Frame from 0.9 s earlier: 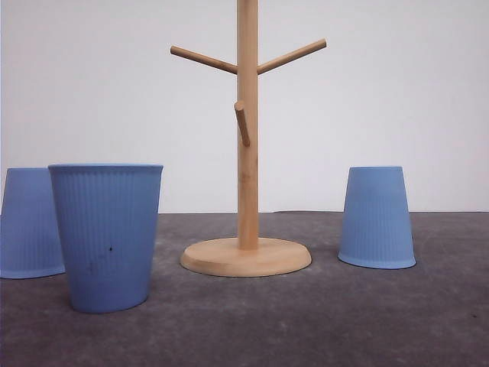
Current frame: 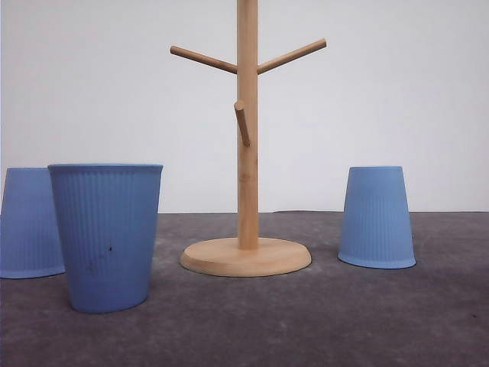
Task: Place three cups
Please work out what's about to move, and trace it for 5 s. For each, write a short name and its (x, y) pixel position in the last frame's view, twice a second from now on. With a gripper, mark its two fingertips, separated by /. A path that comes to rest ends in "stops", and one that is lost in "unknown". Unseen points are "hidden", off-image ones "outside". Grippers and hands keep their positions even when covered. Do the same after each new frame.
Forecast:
blue ribbed cup: (33, 222) (33, 222) (33, 222) (33, 206) (66, 109) (108, 54) (142, 62) (175, 71) (183, 76) stops
left gripper: outside (20, 94)/(0, 115) (88, 168)/(3, 183) (78, 178)/(3, 184) (95, 86)/(31, 104) (127, 23)/(75, 60) (159, 26)/(115, 76) (191, 29)/(155, 92) (173, 19)/(135, 87) (143, 6)/(99, 78) (109, 2)/(65, 38)

